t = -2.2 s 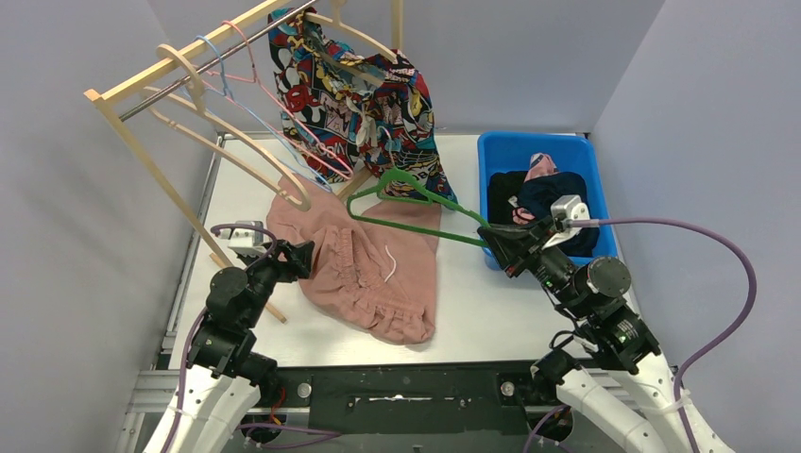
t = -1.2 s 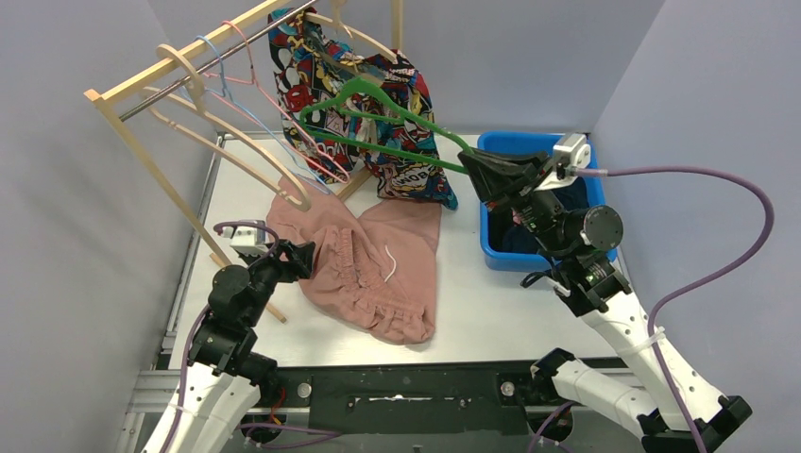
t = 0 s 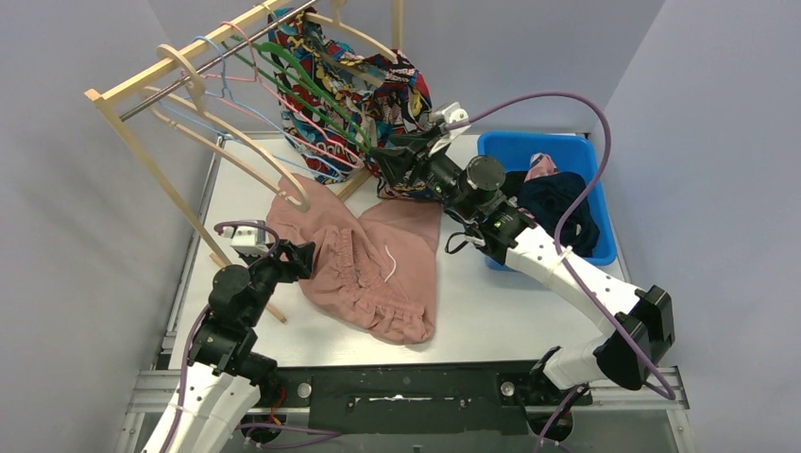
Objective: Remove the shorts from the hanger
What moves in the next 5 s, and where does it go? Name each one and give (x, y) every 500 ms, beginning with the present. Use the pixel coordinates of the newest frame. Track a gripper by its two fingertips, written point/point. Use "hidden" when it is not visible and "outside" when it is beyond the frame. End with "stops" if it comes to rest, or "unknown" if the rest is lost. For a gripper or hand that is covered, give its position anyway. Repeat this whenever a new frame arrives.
pink shorts: (363, 263) (363, 263) (363, 263) (365, 261) (371, 262) (380, 272) (382, 281) (379, 279) (383, 283) (389, 289) (411, 259)
robot's right gripper: (374, 147)/(389, 137) (387, 236)/(411, 217) (357, 288)/(373, 262) (361, 295)/(371, 272) (388, 281)/(389, 280) (416, 258)/(417, 256) (384, 248)/(387, 245) (371, 279)/(391, 256) (389, 274)/(392, 270) (406, 270)/(407, 268) (428, 236)/(431, 235)

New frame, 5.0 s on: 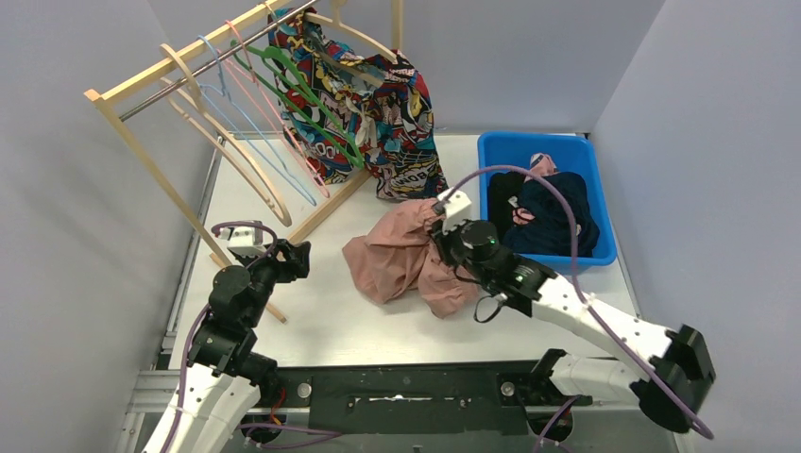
pink shorts: (413, 257) (486, 187) (524, 159) (539, 167) (536, 182) (530, 188) (523, 188) (522, 188) (522, 185) (525, 185) (529, 187)
robot's right gripper: (436, 231)/(439, 230) (521, 160)/(525, 160) (598, 89)/(603, 90) (556, 135)/(559, 136) (548, 165)/(551, 166) (523, 188)/(538, 192) (507, 183)/(531, 188) (500, 199)/(526, 206) (502, 210)/(530, 223) (488, 193)/(509, 201) (431, 161)/(461, 150)

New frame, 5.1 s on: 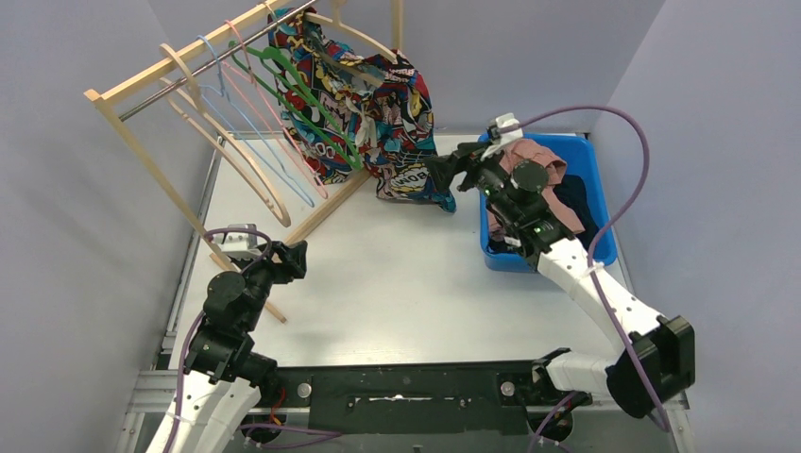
colorful comic-print shorts: (358, 115) (357, 115) (354, 113) (357, 118) (351, 122) (339, 126) (339, 131) (344, 132) (352, 133) (352, 129) (348, 125)
wooden hanger with open bar: (347, 45) (348, 45) (343, 45) (344, 45) (337, 48) (326, 53) (325, 52) (328, 49) stops
robot's right gripper: (428, 156)/(460, 144) (404, 106)/(431, 89) (369, 123)/(389, 101) (375, 114)/(399, 91) (375, 102)/(386, 89) (363, 105)/(364, 104) (367, 88)/(368, 88) (369, 78)/(371, 77) (346, 115)/(370, 101) (355, 88)/(364, 82) (358, 96)/(363, 93)

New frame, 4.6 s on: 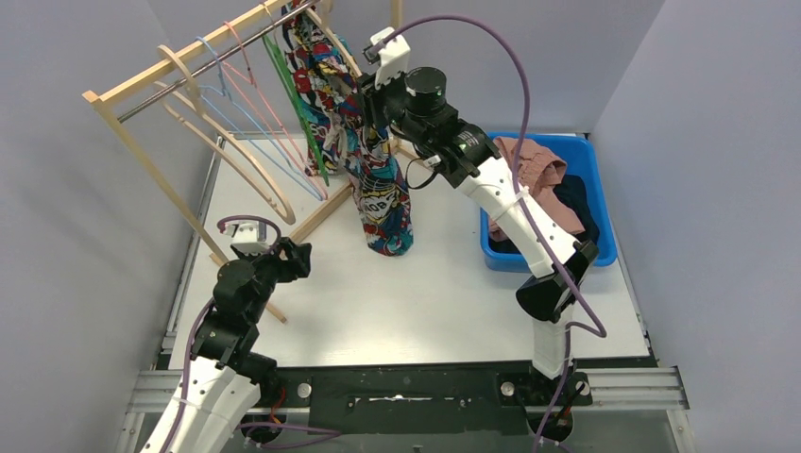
green hanger: (293, 96) (296, 98) (299, 100) (300, 97) (306, 96) (308, 95) (310, 96) (322, 100) (335, 107) (337, 116) (336, 118)
colorful comic-print shorts: (352, 128) (347, 124) (342, 120) (351, 123) (354, 128) (355, 130) (354, 132) (371, 133) (383, 136) (392, 140) (399, 145)
wooden hanger with open bar: (332, 46) (334, 46) (336, 45) (340, 46) (345, 47) (348, 48) (350, 48) (363, 52) (379, 61) (391, 66) (401, 67)
wooden clothes rack: (257, 131) (257, 131) (258, 131) (259, 131) (261, 131) (262, 132) (263, 133) (272, 135) (285, 137) (291, 138) (294, 139)
robot's right gripper: (355, 95)/(365, 89) (362, 91)/(364, 90) (365, 82)/(368, 81) (373, 85)/(376, 84) (377, 86)/(379, 85) (373, 86)/(376, 85) (380, 82)/(383, 81) (397, 85)/(400, 83) (420, 109)/(423, 108) (416, 111)/(419, 110) (430, 110)/(433, 109)

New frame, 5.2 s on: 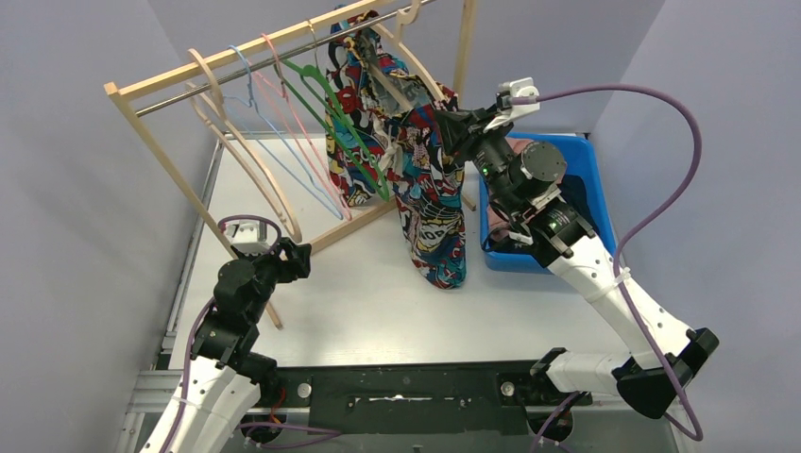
colorful comic-print shorts: (402, 148) (411, 189) (423, 227) (481, 220) (458, 249) (435, 279) (416, 290) (402, 298) (388, 303) (382, 304) (379, 303)
wooden hanger with open bar: (405, 68) (416, 125) (431, 179) (519, 165) (453, 207) (387, 249) (360, 265) (348, 271) (337, 273) (332, 269) (337, 265)
robot's left gripper: (281, 244)/(307, 243) (281, 244)/(307, 243) (283, 244)/(308, 244) (283, 245)/(309, 244) (286, 245)/(311, 245) (312, 241)/(333, 249) (328, 245)/(344, 254) (333, 252)/(336, 253) (320, 246)/(324, 247) (316, 246)/(320, 247) (310, 244)/(314, 245)
robot's right gripper: (439, 109)/(442, 108) (446, 144)/(449, 143) (463, 214)/(466, 213) (561, 231)/(564, 229) (493, 247)/(496, 245) (434, 276)/(436, 274) (412, 278)/(414, 276) (397, 287)/(398, 285) (394, 275)/(405, 261) (397, 264)/(399, 263) (442, 238)/(442, 238)

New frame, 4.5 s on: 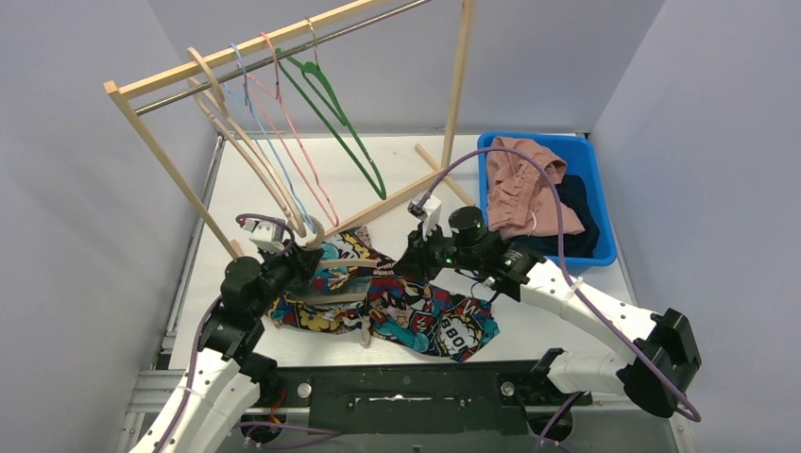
wooden hanger with open bar: (332, 269) (337, 265) (341, 262) (344, 263) (348, 266) (351, 273) (352, 274) (352, 274) (352, 273) (372, 258) (390, 242)
robot's right gripper: (397, 264)/(399, 263) (442, 237)/(442, 237) (439, 260)/(440, 259) (427, 276)/(436, 269) (411, 276)/(422, 262) (408, 283)/(413, 273) (410, 288)/(413, 281) (416, 285)/(419, 279) (416, 285)/(417, 283) (435, 268)/(436, 267) (461, 252)/(462, 251)

